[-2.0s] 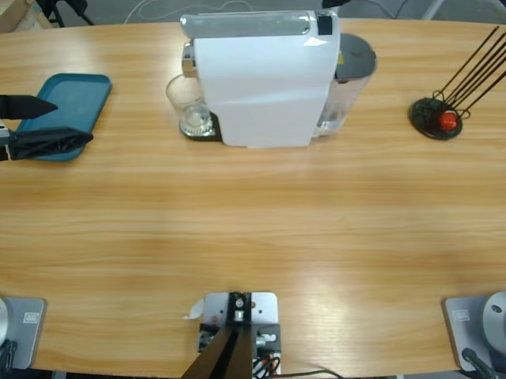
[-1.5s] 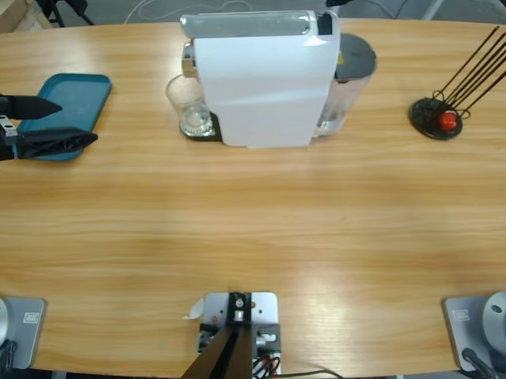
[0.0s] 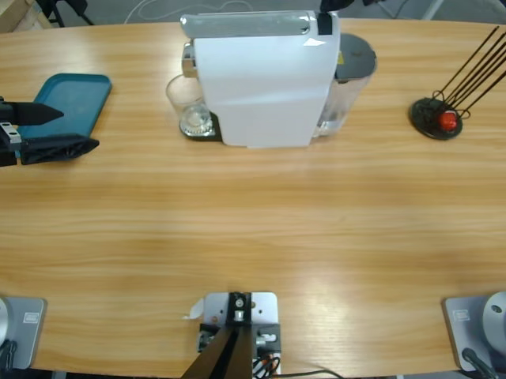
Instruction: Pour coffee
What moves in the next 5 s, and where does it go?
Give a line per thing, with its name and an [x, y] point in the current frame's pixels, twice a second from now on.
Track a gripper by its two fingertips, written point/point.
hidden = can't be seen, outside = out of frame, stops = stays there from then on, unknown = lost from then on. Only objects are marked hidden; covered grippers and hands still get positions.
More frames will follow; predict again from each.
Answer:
robot's left gripper: [37, 106]/[67, 135] [38, 106]/[67, 134] [38, 106]/[67, 135] [38, 106]/[67, 135] [30, 124]/[57, 158] outside/[22, 159] outside/[2, 164] outside outside outside outside
robot's right gripper: [331, 4]/[331, 4] outside outside outside [451, 151]/[493, 108] [442, 153]/[488, 118] [434, 144]/[485, 106] [455, 131]/outside [461, 128]/outside [480, 139]/outside [482, 139]/outside

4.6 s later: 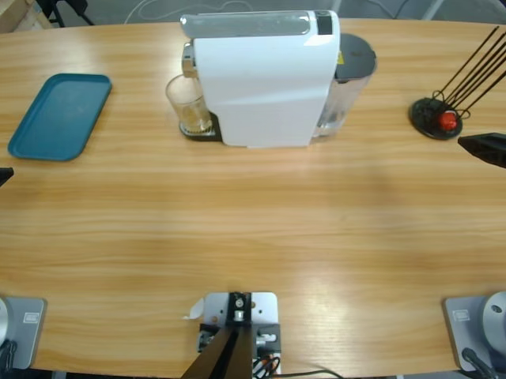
robot's left gripper: outside outside outside outside outside outside outside [34, 56]/[59, 109] [90, 71]/[105, 115] [132, 68]/[144, 107] [146, 62]/[158, 100]
robot's right gripper: [482, 137]/outside [482, 139]/outside [481, 141]/outside [477, 146]/outside [476, 152]/outside [456, 156]/[502, 112] [446, 170]/[487, 126] [427, 177]/[469, 132] [426, 179]/[466, 134] [417, 184]/[456, 140] [414, 188]/[452, 143]

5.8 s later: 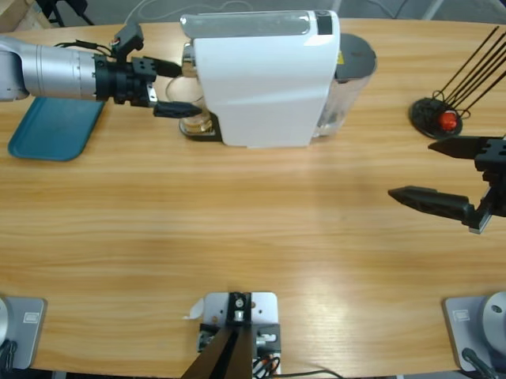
clear glass cup: [190, 105] [190, 104] [190, 104] [190, 104] [189, 102] [189, 102] [189, 103] [150, 81] [78, 77] [50, 90] [58, 94]
robot's left gripper: [172, 69]/[182, 106] [178, 85]/[178, 85] [173, 62]/[183, 101] [167, 62]/[176, 101] [165, 61]/[179, 99] [174, 76]/[182, 101] [180, 86]/[180, 86] [151, 74]/[151, 74] [31, 52]/[31, 52] [36, 80]/[36, 80] [24, 78]/[63, 85]

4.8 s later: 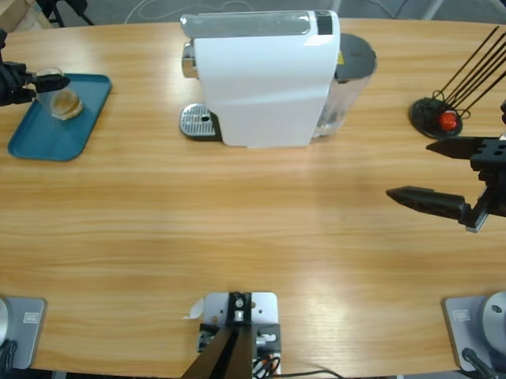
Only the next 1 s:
robot's left gripper: [42, 80]/[42, 80] [16, 71]/[56, 79] outside/[8, 71]
robot's right gripper: [407, 191]/[444, 147] [411, 190]/[448, 144] [424, 185]/[462, 138]

